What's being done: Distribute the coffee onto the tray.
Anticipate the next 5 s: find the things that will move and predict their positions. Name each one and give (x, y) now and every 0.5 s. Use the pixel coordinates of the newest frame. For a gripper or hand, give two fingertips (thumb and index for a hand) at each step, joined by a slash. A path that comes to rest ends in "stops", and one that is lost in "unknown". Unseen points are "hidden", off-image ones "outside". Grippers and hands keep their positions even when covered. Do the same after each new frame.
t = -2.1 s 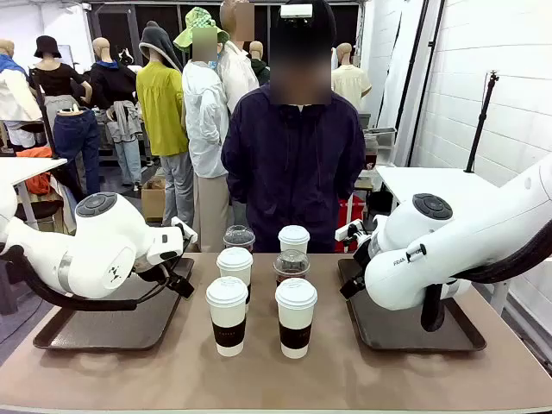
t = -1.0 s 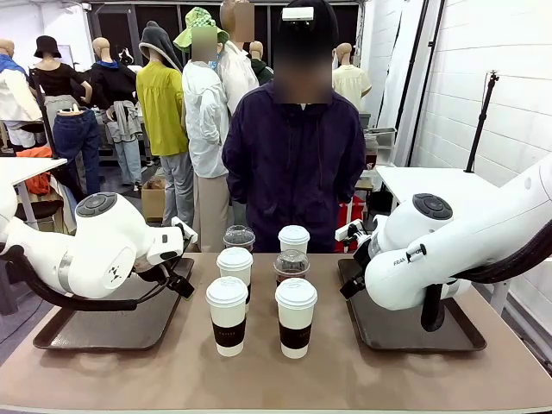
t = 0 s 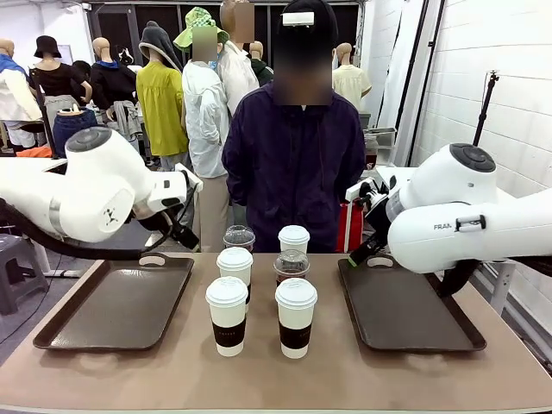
white lidded paper coffee cup: (228, 317) (228, 317) (228, 317) (228, 317) (228, 317) (228, 317) (228, 317) (228, 317) (228, 317) (212, 279) (175, 215)
hand on the left: outside outside outside outside outside (240, 240)/(235, 248) (212, 216)/(203, 223) (230, 255)/(210, 270) (251, 289)/(218, 303) (233, 250)/(200, 257) (196, 192)/(154, 191)
robot's left gripper: (196, 249)/(172, 233) (189, 239)/(164, 224) (182, 231)/(157, 220) (172, 223)/(150, 216) stops
robot's right gripper: (377, 245)/(352, 262) (376, 241)/(353, 260) (378, 223)/(358, 241) (381, 214)/(364, 230) (380, 215)/(364, 231) (381, 215)/(364, 230) (381, 215)/(364, 230) (381, 215)/(364, 230) (383, 198)/(372, 214) (368, 208)/(362, 226) (367, 218)/(359, 235)

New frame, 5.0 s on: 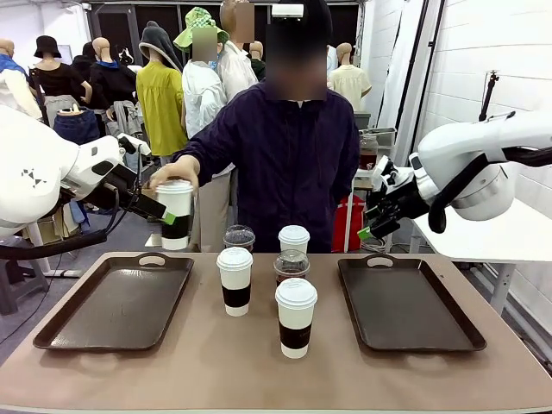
white lidded paper coffee cup: (175, 215) (145, 236) (115, 258) (97, 271) stops
white lidded paper coffee cup: (235, 281) (235, 281) (235, 281) (235, 281) (235, 281) (235, 281) (235, 281) (235, 281) (235, 281) (198, 280) (152, 280)
hand on the left: (196, 192)/(154, 191) (166, 216)/(131, 209) (137, 239)/(107, 228) (142, 248)/(114, 234) (205, 242)/(183, 238) (244, 245)/(240, 254) (239, 243)/(234, 253) (231, 235)/(220, 245) (227, 218)/(202, 226) (197, 226)/(166, 232) (160, 240)/(125, 243)
robot's right gripper: (367, 218)/(359, 235) (367, 216)/(359, 234) (345, 203)/(343, 215) (336, 209)/(335, 222) (329, 221)/(329, 238) (331, 238)/(332, 254) (333, 247)/(335, 263) (333, 247)/(334, 264) (324, 260)/(327, 277) (314, 268)/(317, 285) (306, 272)/(310, 289)

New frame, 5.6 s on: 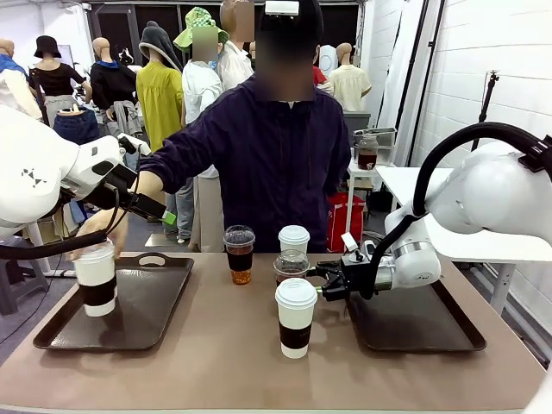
white lidded paper coffee cup: (96, 279) (86, 286) (78, 292) stops
clear plastic iced coffee cup: (292, 284) (292, 284) (292, 284) (292, 284) (291, 283) (290, 282) (302, 273) (329, 263) (359, 264) (377, 276) (385, 293)
hand on the left: (116, 256)/(77, 257) (106, 262)/(65, 265) (101, 264)/(60, 267) (208, 225)/(194, 229) (240, 232)/(234, 239) (243, 244)/(238, 253) (240, 244)/(235, 254) (226, 239)/(219, 247) (195, 230)/(185, 234) (236, 236)/(219, 247) (301, 273)/(284, 293)
robot's right gripper: (302, 275)/(306, 292) (296, 277)/(300, 294) (291, 276)/(295, 294) (285, 277)/(290, 294) (283, 278)/(287, 294) (281, 279)/(285, 292) (292, 271)/(294, 284) (319, 254)/(321, 266) (350, 258)/(355, 271) (368, 271)/(376, 286) (374, 288)/(382, 305)

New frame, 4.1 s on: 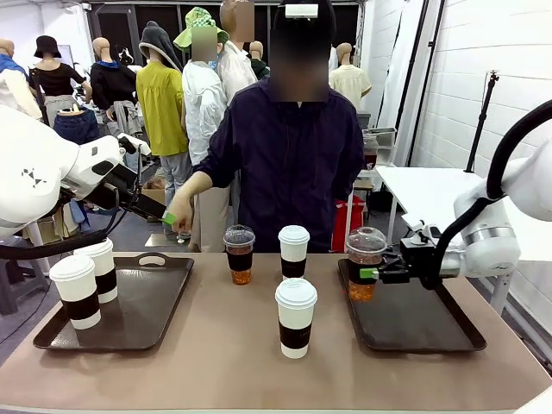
white lidded paper coffee cup: (296, 317) (296, 317) (296, 317) (279, 298) (208, 256) (147, 224) (134, 233) (121, 242) (110, 249) stops
clear plastic iced coffee cup: (365, 264) (380, 279) (386, 297) stops
hand on the left: (189, 228)/(179, 231) (248, 238)/(229, 251) (314, 282)/(298, 304) (291, 260)/(276, 283) (222, 228)/(197, 235) (171, 205)/(141, 200) (195, 217)/(174, 218) (220, 229)/(207, 235) (240, 238)/(234, 250) (243, 240)/(237, 251) (246, 242)/(241, 253)
robot's right gripper: (355, 260)/(361, 273) (370, 274)/(377, 290) (375, 291)/(382, 308) (374, 295)/(382, 313) (376, 295)/(385, 315) (384, 296)/(392, 314) (400, 301)/(407, 319) (399, 301)/(407, 319) (399, 301)/(407, 319) (403, 295)/(410, 313) (409, 273)/(415, 290)

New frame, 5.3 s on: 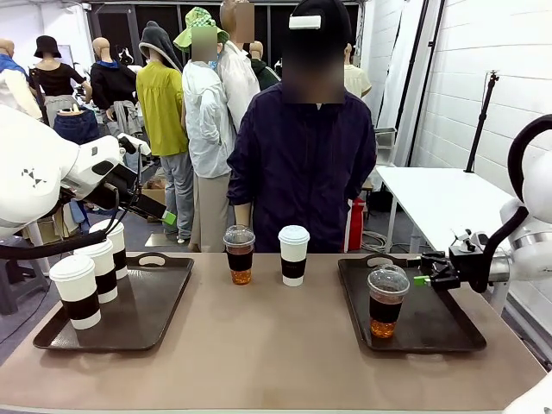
white lidded paper coffee cup: (293, 255) (293, 255) (293, 255) (293, 255) (293, 255) (293, 255) (287, 229) (268, 205) (244, 210) (186, 215) (154, 237)
hand on the left: (248, 243)/(242, 254) (242, 244)/(236, 254) (237, 245)/(231, 255) (235, 245)/(229, 256) (234, 244)/(228, 255) (232, 242)/(226, 254) (250, 211)/(242, 221) (284, 178)/(273, 191) (253, 187)/(239, 198) (199, 197)/(172, 200) (169, 219)/(139, 220)
hand on the right: outside outside (334, 240)/(338, 249) (326, 242)/(328, 252) (314, 245)/(312, 257) (301, 248)/(296, 261) (293, 222)/(287, 235) (273, 198)/(265, 210) (270, 201)/(261, 216) (287, 212)/(284, 231) (296, 222)/(296, 239)
robot's right gripper: (406, 263)/(413, 279) (390, 245)/(399, 261) (374, 237)/(379, 251) (350, 239)/(356, 253) (337, 243)/(343, 256) stops

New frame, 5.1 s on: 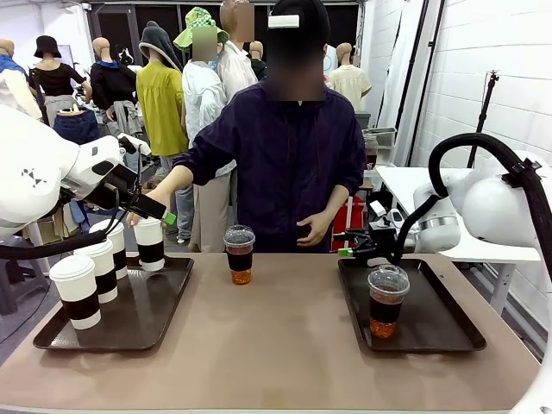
hand on the left: (165, 224)/(134, 224) (187, 229)/(163, 232) (210, 234)/(193, 239) (233, 239)/(223, 247) (237, 240)/(230, 251) (234, 241)/(228, 252) (226, 244)/(220, 254) (225, 242)/(220, 252) (226, 239)/(222, 249) outside outside
hand on the right: (298, 223)/(298, 240) (304, 223)/(304, 239) (311, 223)/(310, 239) (318, 223)/(316, 239) (320, 224)/(317, 239) (328, 228)/(327, 242) (320, 231)/(320, 244) (316, 230)/(316, 243) (314, 228)/(314, 241) outside outside
robot's right gripper: (333, 240)/(338, 253) (315, 235)/(317, 246) (299, 234)/(301, 246) (298, 234)/(301, 245) (295, 236)/(297, 247) (277, 239)/(279, 251) (264, 240)/(266, 251) (257, 244)/(259, 254) (251, 248)/(253, 257) (248, 249)/(250, 258) (244, 253)/(247, 262)

